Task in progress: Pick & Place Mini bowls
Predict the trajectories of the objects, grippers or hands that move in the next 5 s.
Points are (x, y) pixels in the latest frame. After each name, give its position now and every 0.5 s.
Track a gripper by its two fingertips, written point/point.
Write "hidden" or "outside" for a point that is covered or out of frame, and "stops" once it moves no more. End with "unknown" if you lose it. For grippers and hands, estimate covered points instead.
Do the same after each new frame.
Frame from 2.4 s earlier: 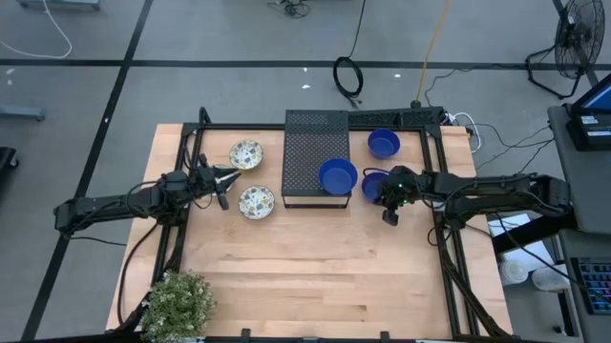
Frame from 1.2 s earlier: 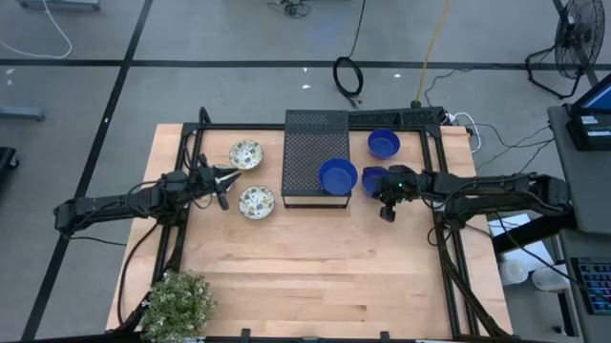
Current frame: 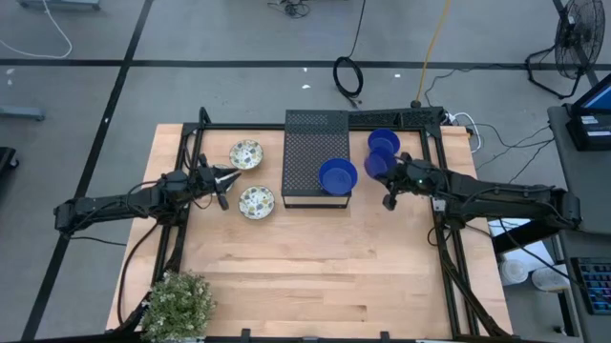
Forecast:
blue mini bowl: (380, 163) (375, 151) (371, 146) (365, 152) (359, 160) (354, 163) (342, 167) (335, 166) (330, 168) (335, 172) (337, 172)
robot's right gripper: (375, 175)/(375, 175) (370, 163)/(370, 163) (370, 155)/(370, 155) (368, 167)/(368, 167) (369, 174)/(369, 174) (367, 177)/(367, 177) (353, 180)/(353, 180) (333, 181)/(333, 181) (333, 184)/(333, 184) (337, 191)/(337, 191) (340, 189)/(340, 189)

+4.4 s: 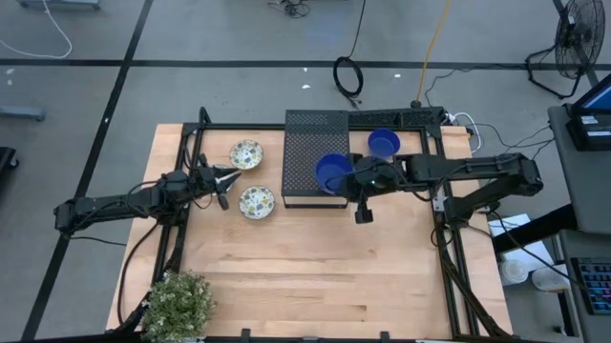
robot's right gripper: (337, 191)/(337, 191) (340, 189)/(340, 189) (341, 189)/(341, 189) (340, 190)/(340, 188) (339, 191)/(339, 186) (336, 192)/(336, 183) (333, 193)/(333, 185) (332, 182)/(332, 175) (341, 170)/(341, 169) (342, 184)/(342, 184) (337, 182)/(337, 182)

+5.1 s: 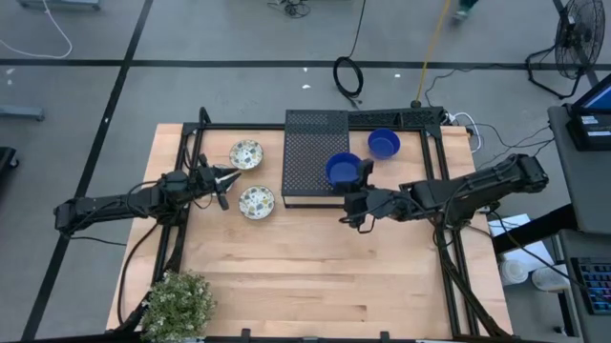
blue mini bowl: (384, 144) (384, 144) (384, 144) (384, 144) (384, 144) (384, 144) (384, 144) (384, 144) (386, 145) (387, 156) (387, 166)
robot's right gripper: (338, 181)/(338, 181) (377, 154)/(377, 154) (365, 170)/(365, 170) (358, 176)/(358, 176) (374, 149)/(374, 149) (381, 138)/(381, 138) (375, 148)/(379, 144) (376, 155)/(382, 149) (378, 159)/(384, 153) (373, 169)/(377, 165) (373, 187)/(375, 182)

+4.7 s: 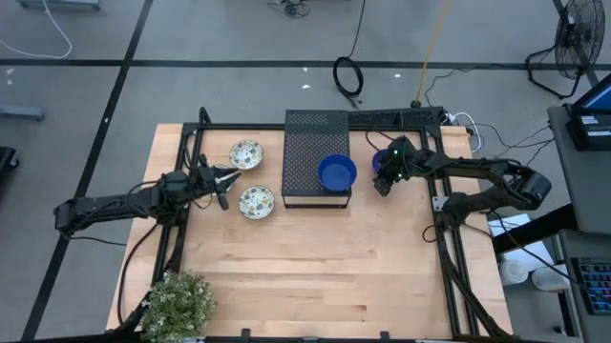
robot's right gripper: (372, 176)/(375, 172) (374, 186)/(376, 182) (371, 187)/(372, 185) (372, 183)/(372, 183) stops

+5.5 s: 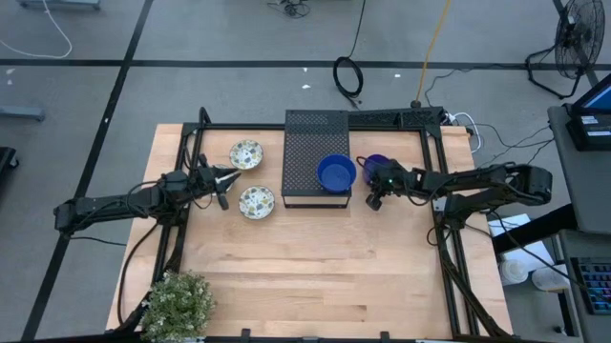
blue mini bowl: (379, 170) (380, 160) (377, 144) (368, 134) (354, 143) (342, 153) (329, 155) (336, 161) (336, 166) stops
robot's right gripper: (366, 181)/(366, 181) (369, 172)/(369, 172) (361, 152)/(362, 152) (359, 136)/(360, 136) (350, 160)/(350, 159) (335, 175)/(335, 175) (326, 176)/(326, 176) (337, 179)/(337, 179) (333, 186)/(333, 186) stops

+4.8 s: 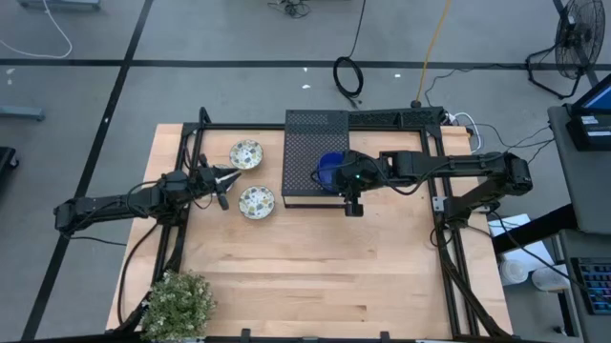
robot's right gripper: (334, 187)/(334, 185) (326, 185)/(327, 178) (329, 179)/(330, 171) (318, 170)/(318, 169) (312, 173)/(312, 173) (312, 179)/(312, 179) (326, 168)/(326, 168) (364, 163)/(364, 163) (385, 173)/(385, 173) (388, 176)/(388, 176) (387, 199)/(387, 199)

